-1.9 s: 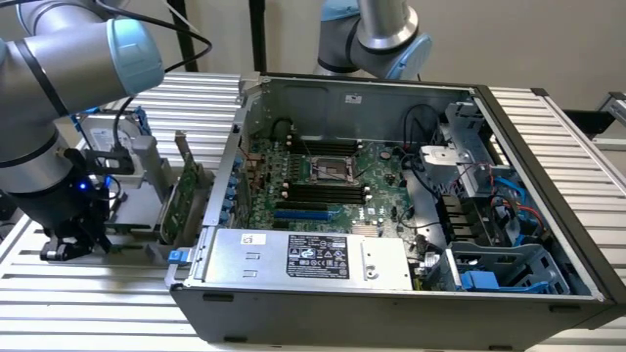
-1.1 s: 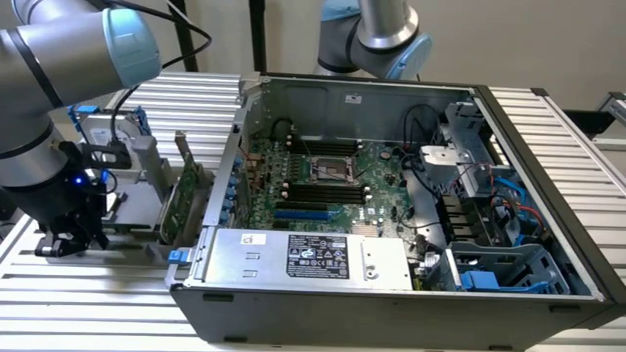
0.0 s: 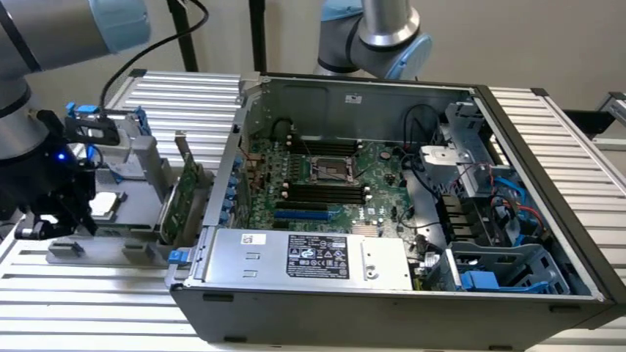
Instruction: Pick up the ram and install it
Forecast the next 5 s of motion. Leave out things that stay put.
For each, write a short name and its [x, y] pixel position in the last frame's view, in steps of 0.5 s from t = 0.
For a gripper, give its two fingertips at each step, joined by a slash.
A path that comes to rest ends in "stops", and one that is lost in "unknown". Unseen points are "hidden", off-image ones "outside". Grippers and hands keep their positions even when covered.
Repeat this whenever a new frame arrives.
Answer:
green RAM stick: [83, 233] [78, 226] [77, 217] [81, 205] [85, 194] [98, 184] [115, 177] [131, 171] [149, 170] [166, 168] [186, 168]
gripper: [85, 231]/[85, 231] [80, 222]/[80, 222] [79, 214]/[79, 214] [80, 203]/[80, 203] [87, 193]/[87, 193] [100, 184]/[100, 184] [114, 175]/[114, 175] [131, 169]/[131, 169] [150, 167]/[150, 167] [170, 166]/[170, 166] [190, 166]/[190, 166]

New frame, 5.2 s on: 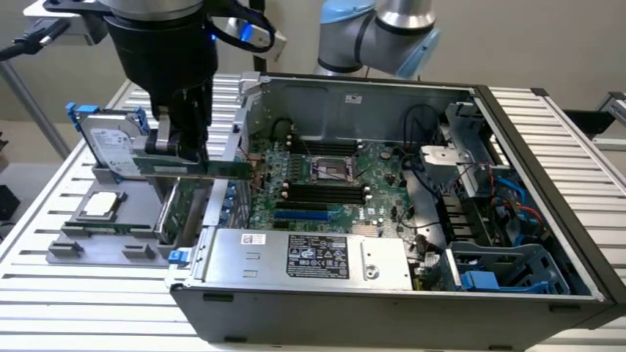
green RAM stick: [194, 168] [213, 169] [233, 169] [253, 169] [273, 170] [292, 169] [305, 166] [318, 163] [324, 158] [328, 153] [329, 150]
gripper: [198, 166]/[198, 166] [218, 167]/[218, 167] [238, 167]/[238, 167] [258, 167]/[258, 167] [278, 168]/[278, 168] [298, 169]/[298, 169] [315, 168]/[315, 168] [324, 163]/[324, 163] [328, 158]/[328, 158] [332, 153]/[332, 153] [333, 149]/[333, 149]

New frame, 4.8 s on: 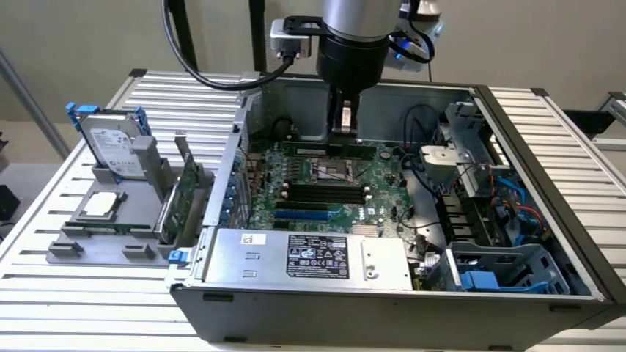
green RAM stick: [329, 151] [330, 149] [331, 149] [331, 149] [331, 149] [331, 149] [331, 152] [331, 155] [331, 159] [332, 163] [332, 165]
gripper: [333, 150]/[333, 150] [333, 148]/[333, 148] [333, 148]/[333, 148] [333, 148]/[333, 148] [333, 148]/[333, 148] [333, 148]/[333, 148] [333, 151]/[333, 151] [334, 156]/[334, 156] [335, 159]/[335, 159] stops

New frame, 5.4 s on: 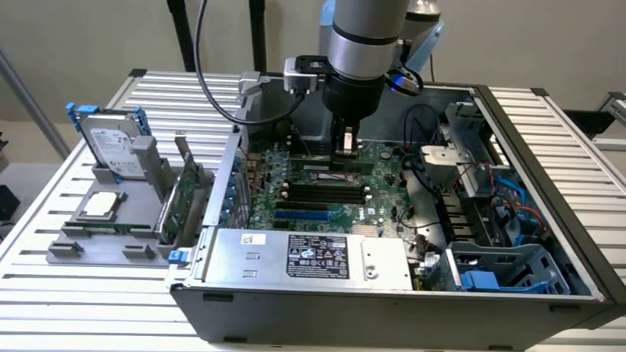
green RAM stick: [332, 167] [331, 171] [330, 175] [329, 180] [328, 184] [327, 185] [327, 186] stops
gripper: [335, 166]/[335, 166] [335, 171]/[335, 171] [334, 175]/[334, 175] [332, 179]/[332, 179] [331, 183]/[331, 183] [330, 187]/[330, 187] stops

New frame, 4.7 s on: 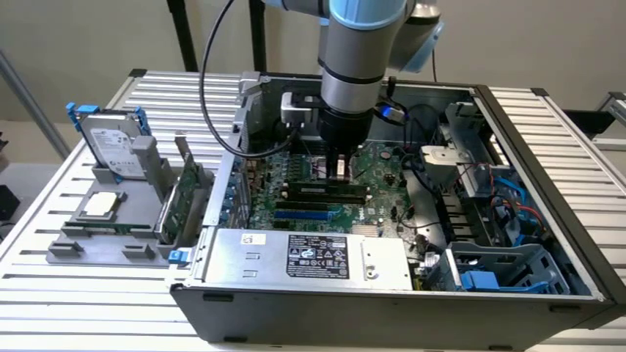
gripper: [331, 190]/[331, 190] [330, 190]/[330, 190] [330, 191]/[330, 191] [330, 190]/[330, 190] [330, 190]/[330, 190] [329, 191]/[329, 191] [329, 192]/[329, 192] [329, 171]/[331, 206] stops

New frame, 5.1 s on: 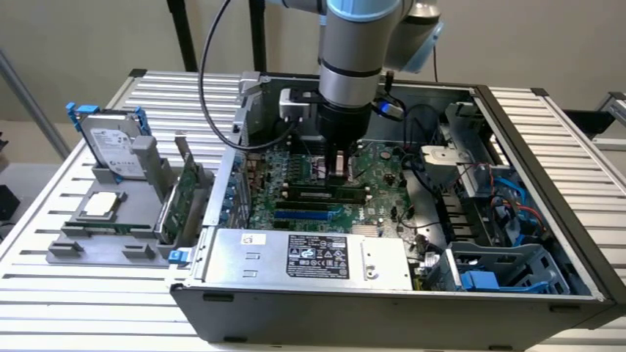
gripper: [330, 166]/[332, 202] [330, 183]/[330, 183] [331, 183]/[331, 183] [331, 183]/[331, 183] [331, 183]/[331, 183] [331, 183]/[331, 183] [330, 185]/[330, 185] [330, 187]/[330, 187] [329, 189]/[329, 189] [329, 189]/[329, 189] [330, 183]/[330, 183]

